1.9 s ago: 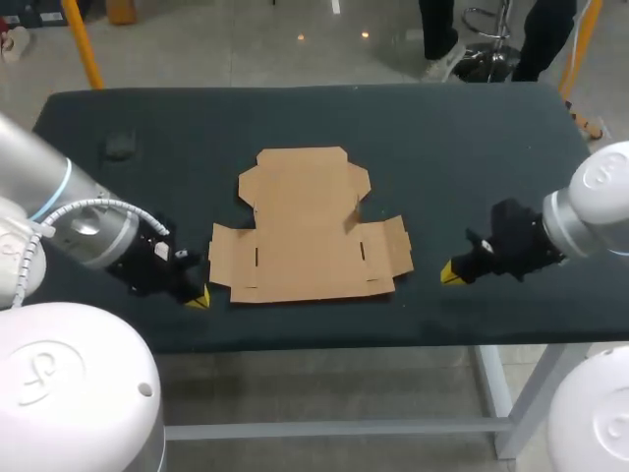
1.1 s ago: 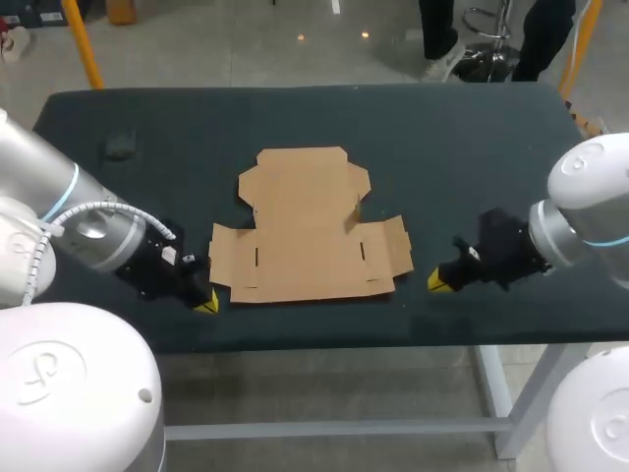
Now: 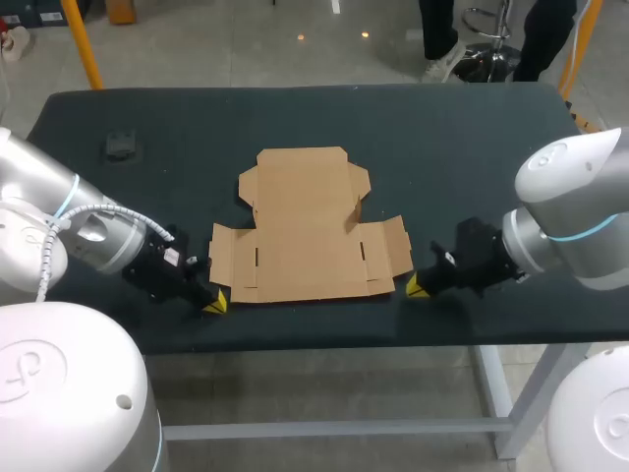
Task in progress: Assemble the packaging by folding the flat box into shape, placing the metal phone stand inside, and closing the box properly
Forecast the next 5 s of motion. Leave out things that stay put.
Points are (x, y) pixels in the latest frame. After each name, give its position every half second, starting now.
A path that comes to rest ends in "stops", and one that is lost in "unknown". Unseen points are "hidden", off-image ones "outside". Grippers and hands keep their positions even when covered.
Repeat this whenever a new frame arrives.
robot's left gripper: (217, 305) (218, 306) (219, 306) (221, 304) (222, 299) (230, 296) (234, 296) (242, 294) (253, 295) (258, 296) (263, 295)
robot's right gripper: (415, 291) (407, 293) (400, 292) (398, 289) (398, 288) (394, 284) (387, 281) (384, 280) (380, 280) (375, 282) (372, 282)

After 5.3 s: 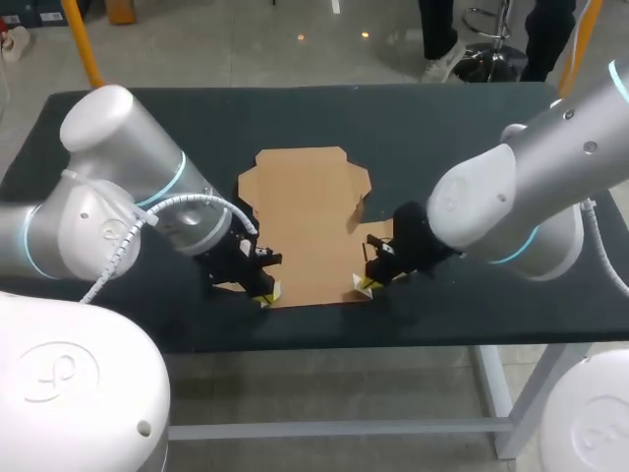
robot's left gripper: (267, 295) (271, 299) (273, 301) (272, 295) (253, 277) (233, 263) (214, 246) (196, 221) (198, 222) (199, 196) (203, 173)
robot's right gripper: (370, 283) (367, 286) (367, 292) (365, 288) (386, 275) (407, 258) (422, 233) (429, 215) (429, 216) (427, 193) (409, 178)

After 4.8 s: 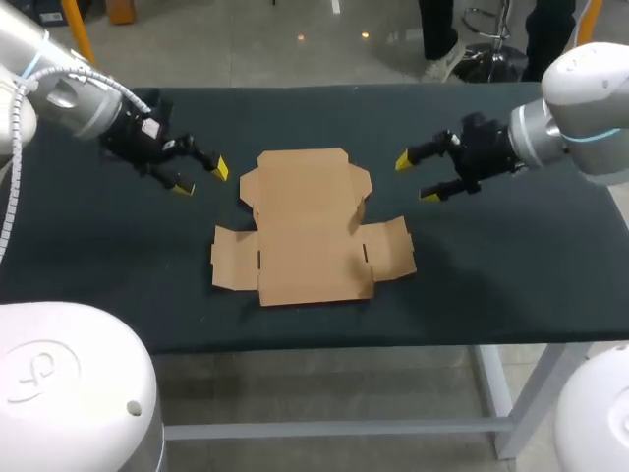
brown cardboard box: (310, 230) (310, 230) (310, 230) (309, 230) (308, 231) (306, 231) (304, 232) (304, 229) (306, 224) (306, 218) (303, 213)
robot's left gripper: (202, 180) (202, 166) (201, 162) (199, 159) (197, 160) (193, 163) (189, 164) (189, 166) (197, 161) (199, 163) (192, 165)
robot's right gripper: (416, 182) (401, 175) (389, 177) (379, 173) (369, 174) (363, 179) (356, 179) (354, 175) (359, 164) (363, 162) (358, 151)

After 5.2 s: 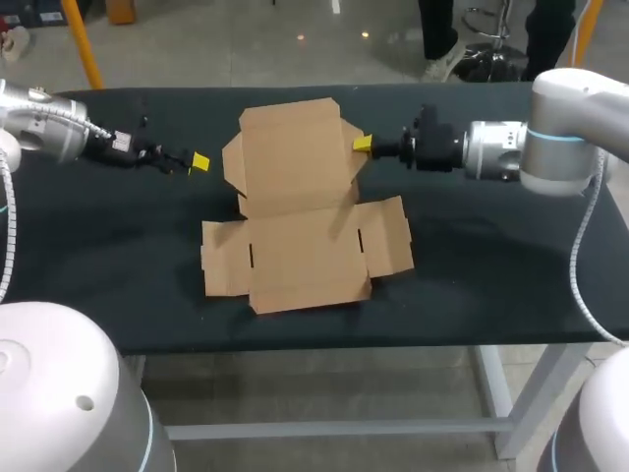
brown cardboard box: (302, 210) (299, 205) (296, 200) (294, 195) (292, 192) (289, 189) (287, 187) (289, 182) (288, 175) (292, 158) (295, 149)
robot's left gripper: (191, 166) (205, 157) (219, 146) (237, 139) (244, 137) (249, 135) (251, 135) (253, 134) (252, 126) (255, 110) (262, 96)
robot's right gripper: (361, 148) (363, 142) (363, 138) (358, 134) (354, 133) (351, 132) (351, 132) (354, 131) (372, 126) (395, 133) (413, 147)

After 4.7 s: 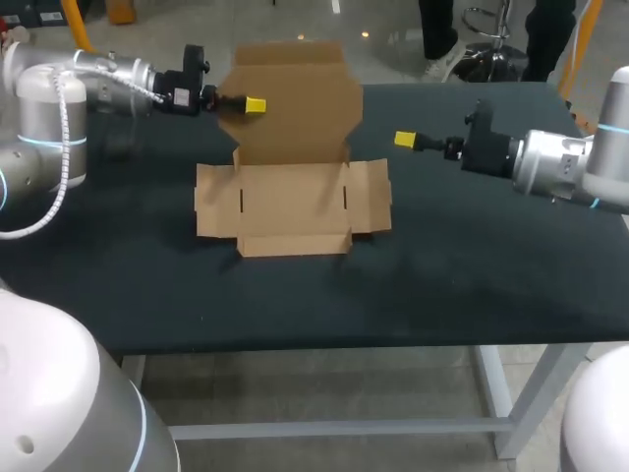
brown cardboard box: (293, 152) (296, 147) (296, 147) (301, 135) (306, 129) (309, 129) (312, 132) (311, 139) (310, 141) stops
robot's left gripper: (257, 104) (261, 96) (262, 96) (266, 86) (271, 78) (273, 78) (275, 85) (273, 94) (272, 97) (273, 97) (271, 103)
robot's right gripper: (403, 140) (415, 150) (412, 147) (411, 160) (415, 180) (425, 198) (426, 212) (419, 217) (410, 220) (393, 221) (383, 222)

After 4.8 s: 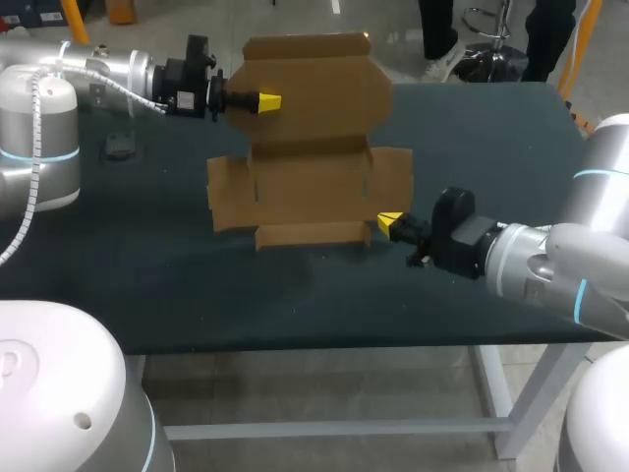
brown cardboard box: (309, 144) (309, 147) (309, 151) (308, 153) (308, 155) stops
robot's left gripper: (271, 100) (272, 107) (271, 112) (271, 117) (269, 123) (268, 121) (273, 121) stops
robot's right gripper: (388, 220) (374, 224) (360, 230) (353, 233) (344, 237) (341, 238) (330, 239) (323, 237) (317, 234) stops

